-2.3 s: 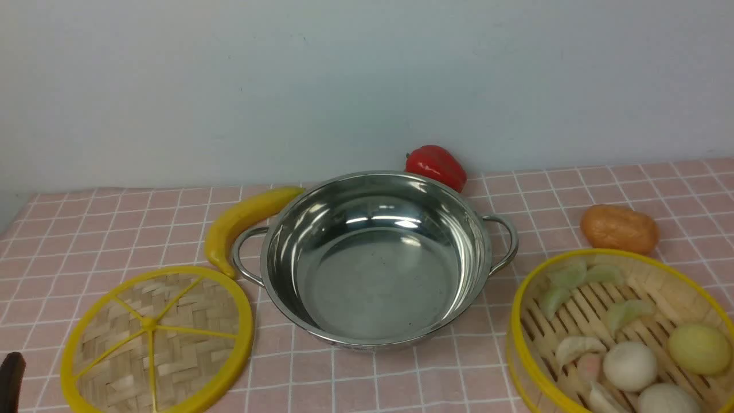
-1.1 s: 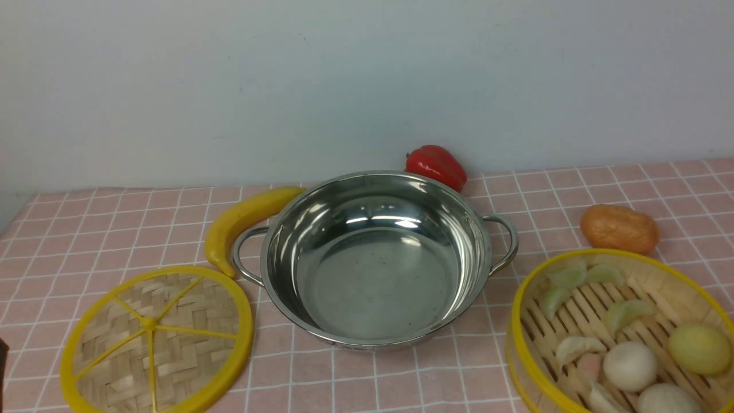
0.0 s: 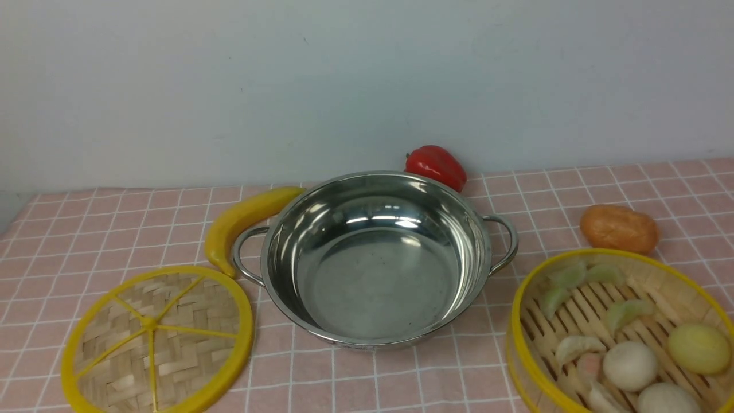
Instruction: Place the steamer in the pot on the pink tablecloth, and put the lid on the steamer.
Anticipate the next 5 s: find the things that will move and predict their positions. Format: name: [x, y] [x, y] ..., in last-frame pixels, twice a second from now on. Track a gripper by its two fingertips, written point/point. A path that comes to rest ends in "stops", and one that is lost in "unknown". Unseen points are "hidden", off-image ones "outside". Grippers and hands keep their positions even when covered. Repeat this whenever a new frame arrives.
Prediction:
yellow-rimmed bamboo steamer with dumplings: [624, 341] [624, 341] [624, 341] [624, 341] [624, 341] [624, 341] [617, 337] [619, 341] [639, 340] [608, 270] [465, 231]
robot's left gripper: outside outside/[16, 184] [96, 274]/[126, 269] [102, 313]/[132, 314] [102, 319]/[132, 320] [104, 327]/[134, 330] stops
robot's right gripper: outside outside outside [726, 233]/outside [713, 266]/outside [690, 286]/[709, 277] [672, 298]/[690, 289] [691, 303]/[696, 301] outside [731, 263]/outside [527, 155]/[532, 154]

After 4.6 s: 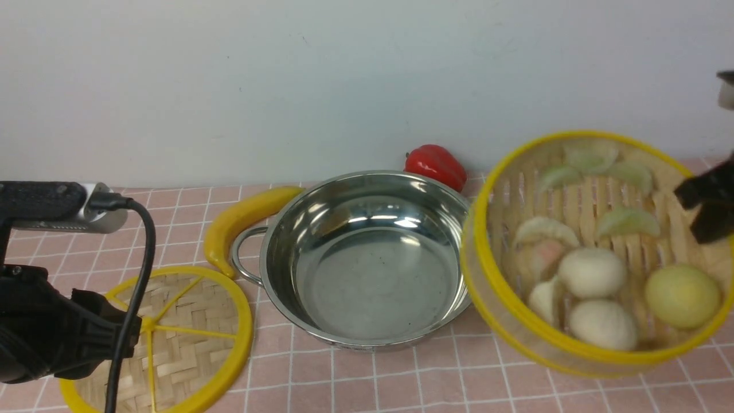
yellow-rimmed bamboo steamer with dumplings: [599, 254] [432, 225] [374, 228] [387, 247] [382, 250] [379, 254] stops
yellow-rimmed woven bamboo lid: [156, 342] [156, 342] [156, 342] [156, 342] [156, 342] [156, 342] [156, 342] [156, 342] [158, 342] [120, 351] [182, 161]
robot's left gripper: [104, 327]/[134, 331] [105, 327]/[134, 331] [105, 327]/[134, 331] [105, 324]/[134, 327] [98, 285]/[128, 289] [68, 286]/[100, 285] [127, 271]/[153, 270] [144, 325]/[168, 325] [145, 322]/[166, 322] [120, 328]/[132, 329] [155, 129]/[168, 132]
robot's right gripper: [708, 236]/[715, 235] [489, 162]/[494, 161] [454, 216]/[458, 215] [463, 223]/[467, 222] [451, 225]/[462, 223] [447, 184]/[474, 178] outside outside outside outside outside

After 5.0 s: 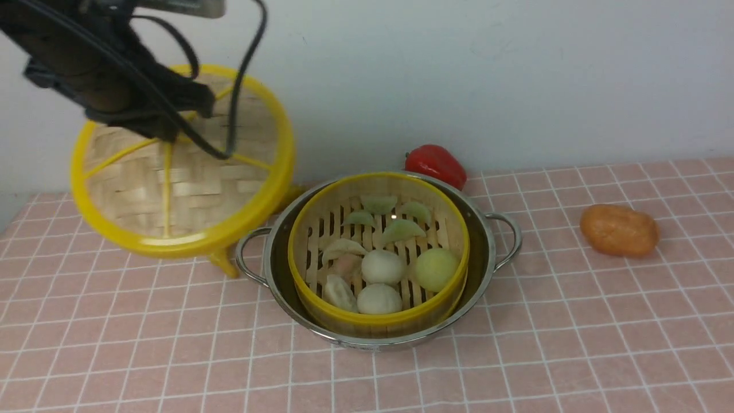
yellow-rimmed woven bamboo lid: [182, 161] [256, 190] [330, 220] [375, 238] [375, 239] [373, 240] [372, 241] [374, 242] stops
robot's left gripper: [155, 129]/[168, 132] [363, 198]/[373, 204] [373, 205]/[383, 212] [371, 212]/[380, 218] [375, 208]/[384, 214] [363, 210]/[372, 216] [365, 200]/[375, 205] [372, 214]/[381, 219] [372, 215]/[382, 221] [349, 56]/[400, 82] outside

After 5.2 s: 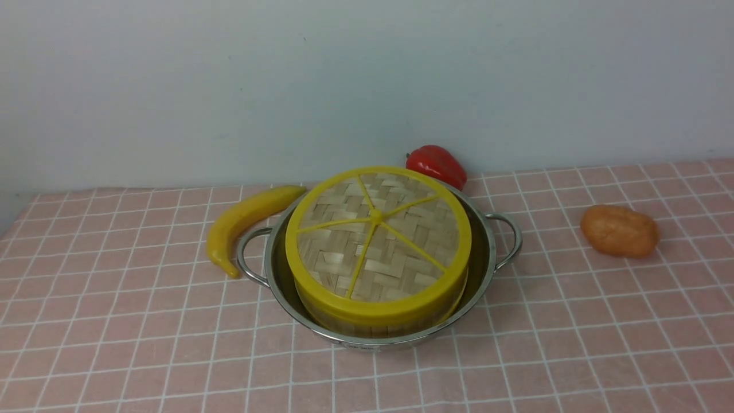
robot's left gripper: outside [103, 284]/[103, 284] [94, 287]/[96, 288] outside outside outside outside outside stops

